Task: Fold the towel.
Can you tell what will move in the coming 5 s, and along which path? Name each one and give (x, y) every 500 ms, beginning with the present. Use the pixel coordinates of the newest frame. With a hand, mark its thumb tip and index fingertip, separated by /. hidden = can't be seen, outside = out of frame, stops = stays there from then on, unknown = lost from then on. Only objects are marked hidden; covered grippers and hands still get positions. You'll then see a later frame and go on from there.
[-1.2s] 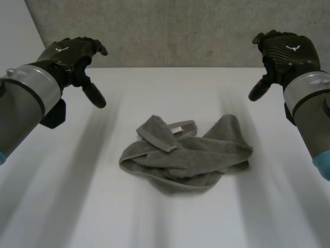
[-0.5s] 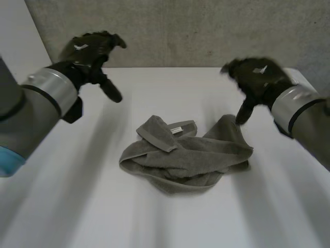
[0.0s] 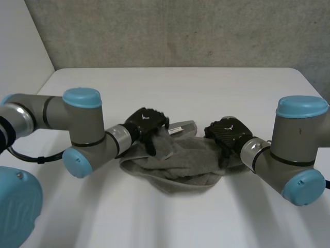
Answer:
gray towel: (187, 156) (200, 49) (189, 115) (186, 129) (186, 129) (183, 128) (178, 127) (174, 127) (169, 127) (167, 128) (167, 119)
left hand: (153, 154)/(167, 127) (142, 39)/(138, 13) (117, 140)/(133, 99) (112, 143)/(134, 99) (133, 133)/(156, 102) (118, 124)/(133, 103) (99, 122)/(108, 106) (85, 125)/(91, 112) (70, 129)/(73, 118) (61, 131)/(64, 122) (47, 108)/(51, 97)
right hand: (222, 166)/(206, 135) outside (237, 182)/(203, 146) (239, 170)/(215, 127) (246, 164)/(225, 121) (256, 167)/(234, 128) (256, 164)/(234, 128) (247, 155)/(229, 122) (239, 147)/(225, 116) (234, 141)/(225, 123) (252, 107)/(243, 95)

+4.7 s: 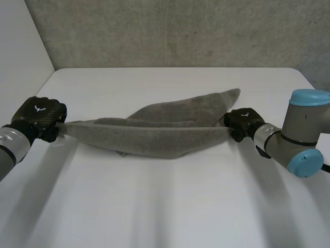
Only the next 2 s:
gray towel: (166, 128) (168, 112) (171, 112) (175, 120) (180, 128)
left hand: (60, 130)/(63, 121) (38, 93)/(42, 81) (38, 84)/(43, 70) (53, 92)/(57, 79) (68, 100)/(72, 88)
right hand: (234, 135)/(226, 123) (265, 87)/(255, 76) (276, 76)/(265, 65) (273, 88)/(263, 78) (271, 100)/(262, 91)

